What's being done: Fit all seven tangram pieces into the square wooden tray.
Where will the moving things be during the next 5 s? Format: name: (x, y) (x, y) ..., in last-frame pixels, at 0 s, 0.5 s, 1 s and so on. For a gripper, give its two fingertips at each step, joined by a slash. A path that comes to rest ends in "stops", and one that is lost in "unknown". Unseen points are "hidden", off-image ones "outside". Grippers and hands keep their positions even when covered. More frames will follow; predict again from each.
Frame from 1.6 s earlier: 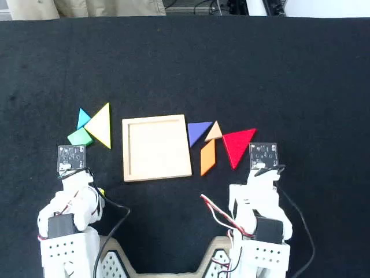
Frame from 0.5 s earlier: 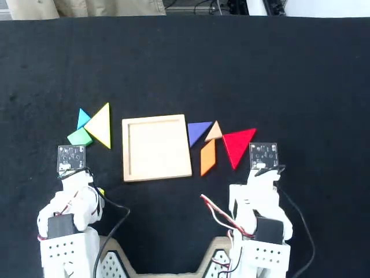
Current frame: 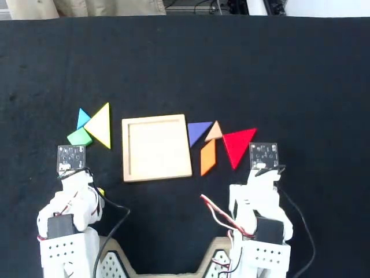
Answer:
left gripper: (101, 190)/(92, 189) (101, 190)/(92, 189) (101, 190)/(92, 189) (101, 190)/(92, 189) (101, 190)/(92, 189) (101, 190)/(92, 189) (104, 190)/(96, 188) (113, 185)/(104, 183) (103, 152)/(92, 152) (99, 126)/(84, 126) (122, 126)/(94, 126)
right gripper: (241, 186)/(249, 186) (241, 186)/(249, 186) (241, 186)/(249, 186) (241, 186)/(249, 186) (241, 186)/(249, 186) (241, 186)/(249, 186) (241, 186)/(249, 186) (241, 183)/(250, 183) (241, 164)/(250, 165) (233, 150)/(242, 150) (229, 159)/(238, 158)

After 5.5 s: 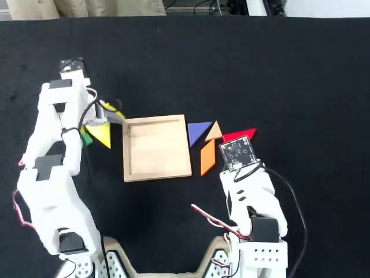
large yellow triangle: (101, 126) (104, 126) (104, 126) (104, 126) (104, 126) (105, 126) (106, 127) (105, 128) (104, 130) (110, 137) (142, 161)
left gripper: (124, 120)/(84, 125) (123, 123)/(87, 122) (122, 125)/(88, 121) (120, 129)/(89, 119) (120, 133)/(90, 118) (122, 133)/(91, 118) (118, 130)/(92, 119) (116, 131)/(92, 120) (115, 133)/(92, 122) (119, 138)/(99, 126) (149, 152)/(137, 140)

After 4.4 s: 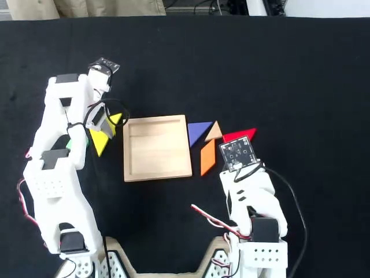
large yellow triangle: (103, 132) (136, 156) (168, 181) (168, 193) (168, 193) (168, 193) (168, 193) (167, 189) (166, 175) (160, 158) (156, 164)
left gripper: (113, 135)/(91, 123) (143, 149)/(129, 137) (172, 163)/(168, 152) (169, 173)/(167, 158) (167, 198)/(166, 173) (168, 209)/(166, 177) (170, 208)/(167, 176) (170, 202)/(166, 173) (168, 188)/(164, 159) (161, 169)/(157, 142) (158, 174)/(154, 148)

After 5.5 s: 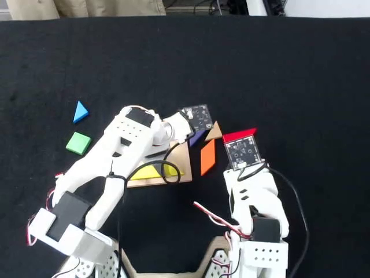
left gripper: (168, 176)/(154, 149) (160, 152)/(147, 135) (162, 149)/(149, 134) (150, 147)/(143, 141) (148, 151)/(141, 146) (150, 158)/(142, 153) (148, 145)/(140, 141) (145, 136)/(138, 133) (108, 151)/(99, 149) (91, 155)/(82, 155) (90, 153)/(82, 155)
right gripper: (231, 159)/(240, 157) (231, 159)/(240, 157) (231, 159)/(240, 157) (231, 159)/(240, 157) (231, 159)/(240, 157) (231, 159)/(240, 157) (235, 158)/(244, 157) (241, 155)/(250, 153) (238, 148)/(251, 146) (229, 141)/(250, 139) (223, 136)/(249, 135)

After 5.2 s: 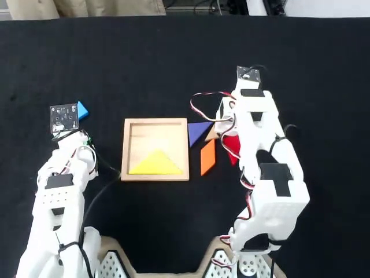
large red triangle: (237, 144) (238, 141) (239, 137) (242, 125) (211, 118) (164, 117) (164, 115) (163, 116) (155, 122) (151, 130) (146, 139)
left gripper: (91, 153)/(83, 155) (91, 153)/(83, 155) (91, 153)/(83, 155) (91, 153)/(83, 155) (74, 166)/(67, 168) (49, 185)/(42, 189) stops
right gripper: (223, 134)/(248, 135) (222, 133)/(247, 133) (223, 130)/(247, 130) (226, 122)/(250, 118) (206, 126)/(220, 112) (175, 125)/(178, 107) (178, 105)/(186, 99) (176, 105)/(184, 100) (167, 116)/(174, 111) (158, 120)/(166, 116) (150, 125)/(157, 120)

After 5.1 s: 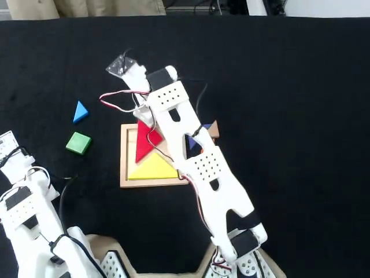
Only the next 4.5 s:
large red triangle: (145, 140) (142, 147) (138, 149) (136, 152) (135, 155) (136, 153) stops
right gripper: (149, 126)/(156, 121) (146, 127)/(153, 122) (147, 142)/(154, 136) (146, 148)/(153, 142) (148, 142)/(155, 137) (163, 133)/(170, 128) (194, 114)/(204, 109) (217, 133)/(228, 129) (205, 160)/(216, 155) (202, 158)/(216, 151)

